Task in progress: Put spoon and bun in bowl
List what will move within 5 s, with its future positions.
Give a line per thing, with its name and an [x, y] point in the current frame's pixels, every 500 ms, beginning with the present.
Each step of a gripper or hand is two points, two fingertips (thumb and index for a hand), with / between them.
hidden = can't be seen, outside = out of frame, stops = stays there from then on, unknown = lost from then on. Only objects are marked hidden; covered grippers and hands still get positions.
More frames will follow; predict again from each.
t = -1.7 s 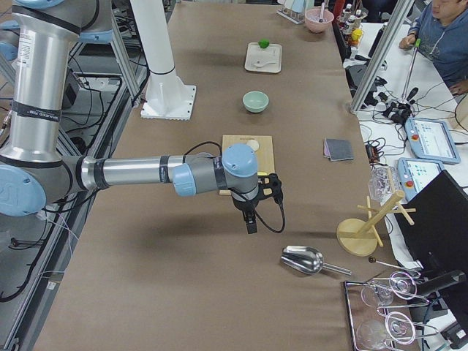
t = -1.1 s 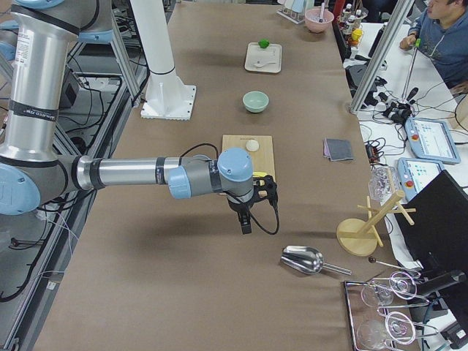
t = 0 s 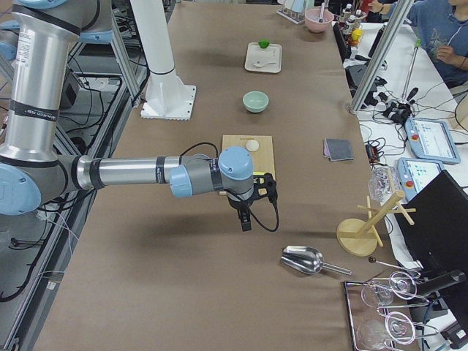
hand on the left: [374, 2]/[368, 5] [416, 19]/[408, 24] [429, 26]/[421, 32] [424, 26]/[417, 32] [428, 15]/[420, 21] [431, 7]/[423, 11] outside outside outside outside [422, 17]/[414, 24]
hand on the right: [439, 48]/[437, 53] [437, 24]/[431, 28] [437, 15]/[431, 19] [438, 13]/[434, 17] [431, 35]/[426, 37] [425, 53]/[418, 54] stops
robot's left gripper: outside outside outside outside outside/[261, 0] [264, 17]/[265, 21] [268, 40]/[271, 44] [269, 54]/[272, 59] [265, 59]/[267, 64] [264, 62]/[266, 65] [265, 64]/[265, 65]
robot's right gripper: [241, 202]/[246, 226] [240, 199]/[245, 223] [240, 199]/[246, 223] [242, 197]/[248, 220] [242, 190]/[249, 212] [251, 167]/[256, 188] [257, 145]/[261, 163] [256, 130]/[259, 146] stops

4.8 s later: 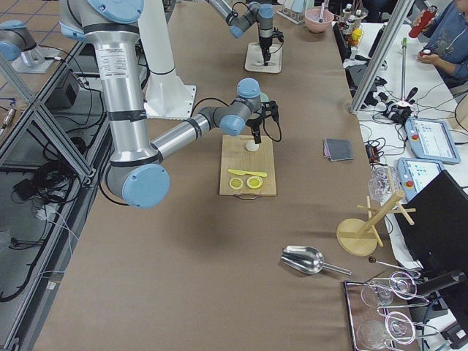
white spoon: [264, 64] [263, 68] [263, 71] [263, 77] [263, 84] [264, 86] hidden hidden hidden [262, 102] [262, 102]
white round bun: [252, 146] [252, 146] [252, 146] [252, 146] [252, 145] [251, 145] [252, 140] [255, 132] [255, 119] [252, 100] [252, 100]
hand on the left: [422, 16]/[414, 23] [421, 18]/[413, 25] [421, 20]/[413, 26] [420, 21]/[413, 27] [420, 22]/[413, 28] [420, 22]/[413, 28] [420, 21]/[413, 27] [420, 20]/[413, 27] [423, 14]/[416, 20] [429, 2]/[423, 5] [430, 1]/[423, 4]
robot's left gripper: [264, 63]/[265, 65] [266, 64]/[266, 65] [267, 70]/[267, 70] [263, 80]/[264, 81] [265, 87]/[265, 88] [266, 89]/[266, 89] [268, 91]/[268, 91] [266, 94]/[266, 95] [265, 89]/[266, 92] [267, 56]/[267, 58] [265, 43]/[265, 45]
robot's right gripper: [254, 127]/[258, 142] [255, 126]/[258, 141] [257, 129]/[261, 142] [257, 137]/[260, 149] [255, 139]/[258, 149] [252, 139]/[255, 149] [252, 142]/[253, 146] [254, 137]/[255, 140] [259, 117]/[259, 119] [258, 98]/[258, 100] [258, 90]/[258, 93]

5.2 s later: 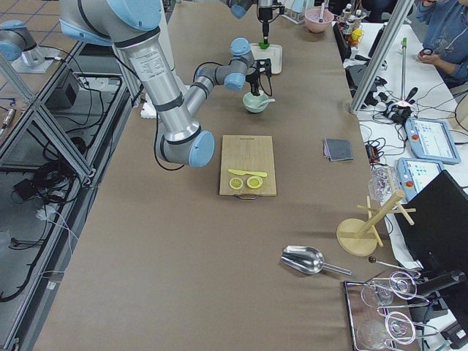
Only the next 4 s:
hand on the left: [430, 1]/[423, 3] outside outside [429, 6]/[420, 11] [427, 12]/[419, 17] [425, 21]/[417, 25] [423, 26]/[415, 31] outside outside
hand on the right: [423, 56]/[418, 55] [423, 56]/[418, 55] [423, 56]/[418, 55] [426, 46]/[419, 47] [429, 33]/[422, 37] [432, 21]/[425, 27] [432, 19]/[425, 25] [428, 31]/[423, 37] [424, 44]/[421, 48]
robot's left gripper: [265, 42]/[265, 45] [264, 40]/[264, 42] [265, 37]/[265, 39] [266, 21]/[264, 24] [259, 1]/[255, 6] outside stops
robot's right gripper: [258, 88]/[258, 94] [252, 90]/[253, 105] [258, 96]/[258, 112] [269, 138]/[272, 156] [265, 194]/[274, 215] [259, 215]/[269, 238] stops

